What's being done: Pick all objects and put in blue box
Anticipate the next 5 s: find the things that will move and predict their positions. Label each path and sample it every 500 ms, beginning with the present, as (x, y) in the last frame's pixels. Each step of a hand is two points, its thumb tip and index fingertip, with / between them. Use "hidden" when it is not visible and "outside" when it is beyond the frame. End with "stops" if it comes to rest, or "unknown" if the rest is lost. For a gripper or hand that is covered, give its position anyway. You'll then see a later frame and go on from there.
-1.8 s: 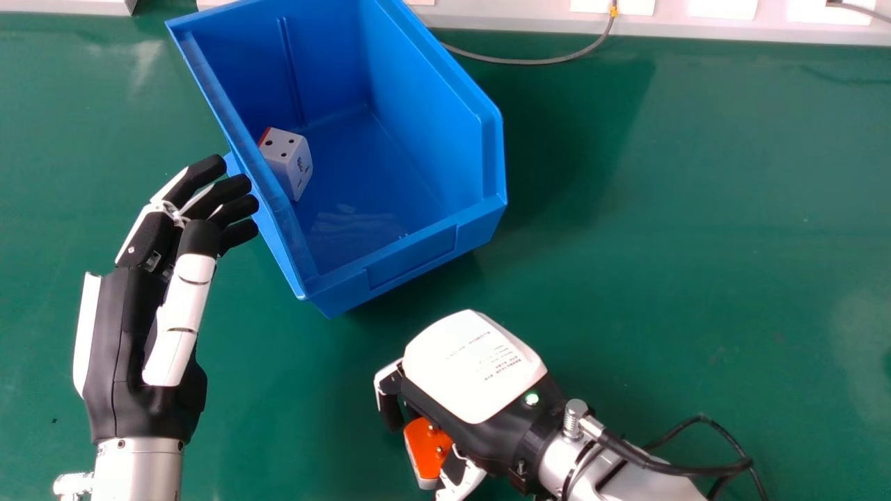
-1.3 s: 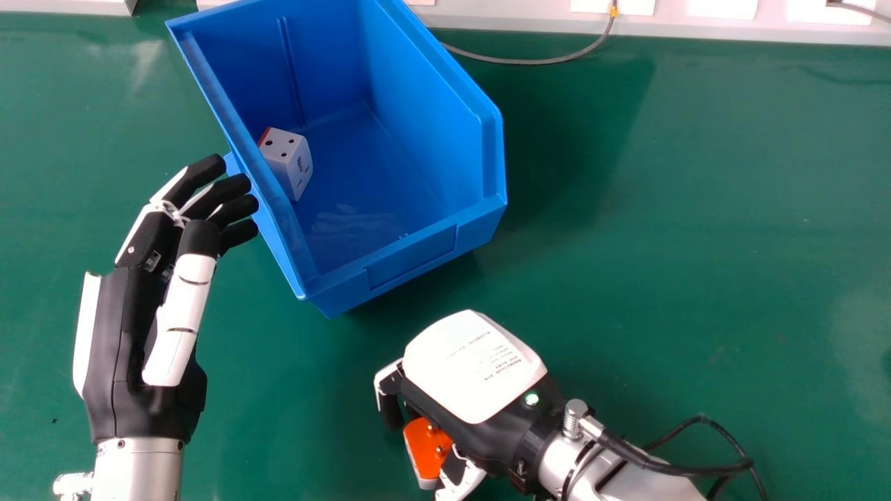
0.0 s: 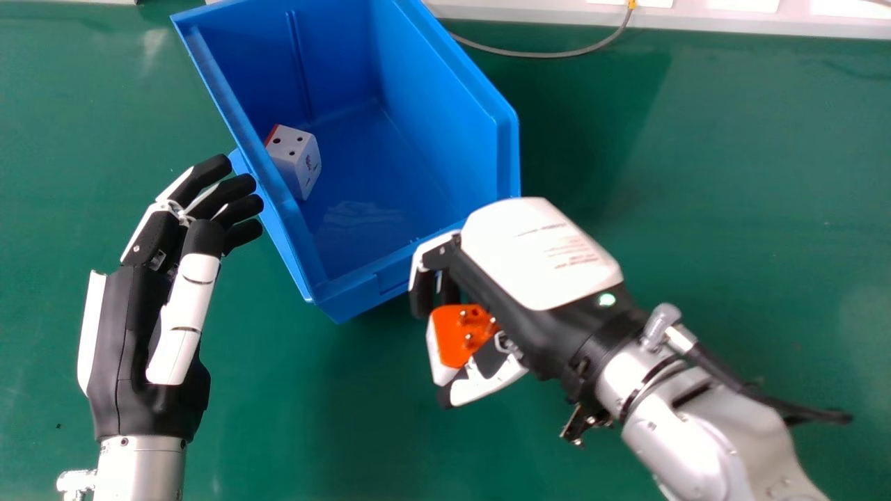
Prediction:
white and orange plug adapter: (464, 341) (478, 320) (493, 298) (499, 281) (501, 257) (494, 216) (450, 157) (443, 132) (409, 131) (400, 148) (390, 165)
right robot hand: (444, 398)/(419, 310) (455, 378)/(432, 288) (466, 356)/(447, 264) (471, 338)/(454, 243) (470, 316)/(455, 218) (454, 274)/(447, 173) (412, 216)/(402, 114) (408, 186)/(398, 93) (381, 185)/(362, 97) (382, 200)/(354, 121) (383, 214)/(347, 146)

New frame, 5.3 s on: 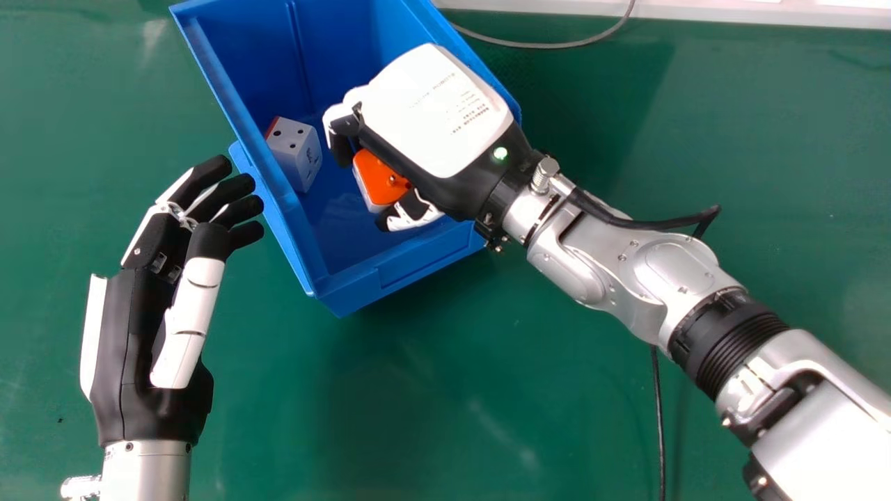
right robot hand: (383, 223)/(343, 160) (398, 217)/(352, 145) (414, 212)/(362, 130) (428, 211)/(374, 114) (437, 230)/(393, 90) (449, 255)/(417, 74) (474, 288)/(453, 83) (507, 331)/(474, 119) (541, 353)/(492, 141) (576, 400)/(500, 191) (589, 431)/(503, 224)

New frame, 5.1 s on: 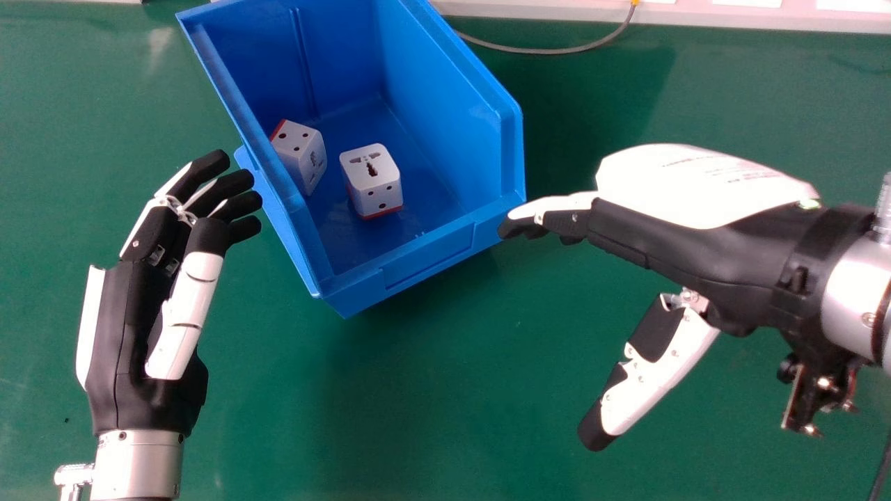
right robot hand: (590, 436)/(504, 230) (590, 449)/(498, 241) (592, 463)/(494, 259) (594, 465)/(497, 259) (595, 466)/(498, 261) (586, 488)/(480, 292) (576, 500)/(446, 341) (568, 500)/(420, 368) (563, 500)/(400, 368) (568, 500)/(398, 359) (580, 500)/(417, 329)

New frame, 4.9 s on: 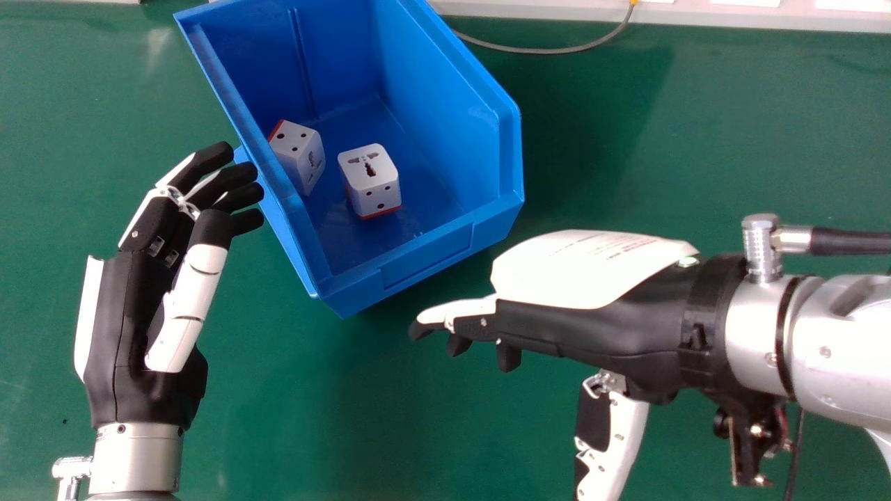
white and orange plug adapter: hidden hidden (425, 490) (425, 490) (425, 490) (425, 490) (425, 490) (474, 456) (523, 421) (552, 401) (551, 401)
left robot hand: (214, 214)/(228, 150) (210, 221)/(224, 156) (206, 227)/(220, 160) (206, 223)/(216, 156) (213, 220)/(220, 153) (211, 217)/(219, 151) (209, 213)/(220, 147) (213, 207)/(223, 142) (216, 200)/(225, 137) stops
right robot hand: (579, 500)/(415, 331) (582, 500)/(423, 320) (585, 500)/(430, 310) (554, 500)/(405, 310) (494, 500)/(326, 367) (463, 500)/(311, 417) (452, 500)/(309, 447) (466, 500)/(328, 456) (479, 500)/(348, 465) (501, 500)/(375, 442) (534, 500)/(414, 370)

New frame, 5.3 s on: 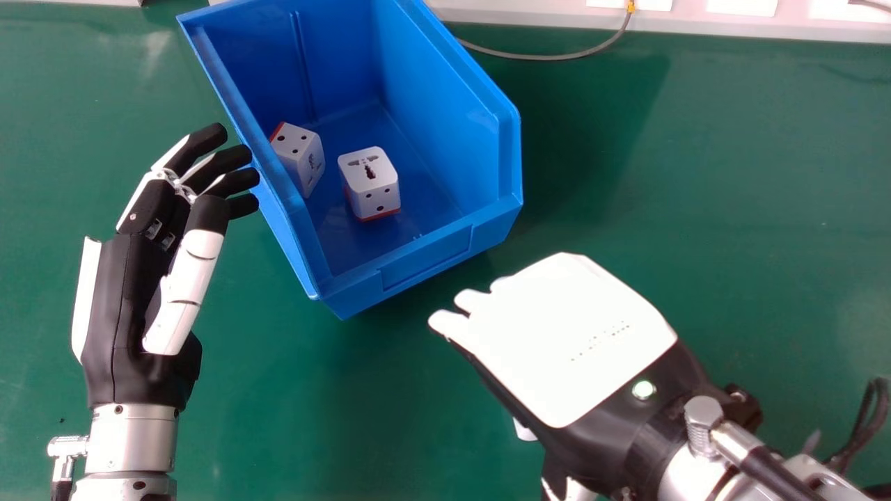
right robot hand: (554, 500)/(437, 327) (551, 500)/(442, 330) (549, 500)/(447, 333) (546, 500)/(452, 335) (557, 500)/(466, 342) (569, 494)/(476, 340) (567, 491)/(479, 341) (574, 490)/(490, 347) (574, 485)/(495, 343) (572, 481)/(491, 341) (571, 477)/(488, 337)

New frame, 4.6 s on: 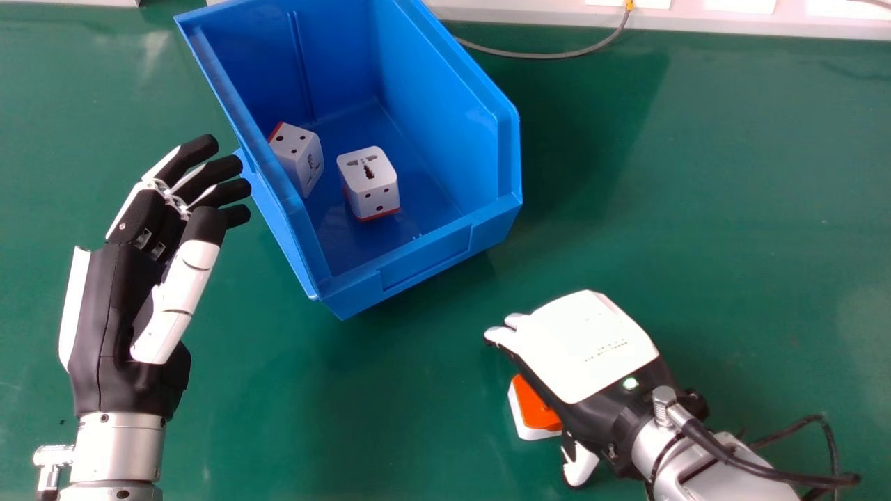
white and orange plug adapter: (550, 401) (547, 399) (546, 399) (545, 401) (545, 403) (543, 409) (540, 411) (532, 397) (518, 372) (505, 347) (490, 335)
right robot hand: (572, 480)/(490, 340) (571, 476)/(487, 337) (569, 476)/(491, 340) (563, 471)/(503, 351) (557, 465)/(514, 363) (550, 459)/(516, 372) (542, 455)/(513, 375) (531, 444)/(505, 361) (513, 420)/(493, 335) (495, 394)/(479, 309) (476, 381)/(462, 296)

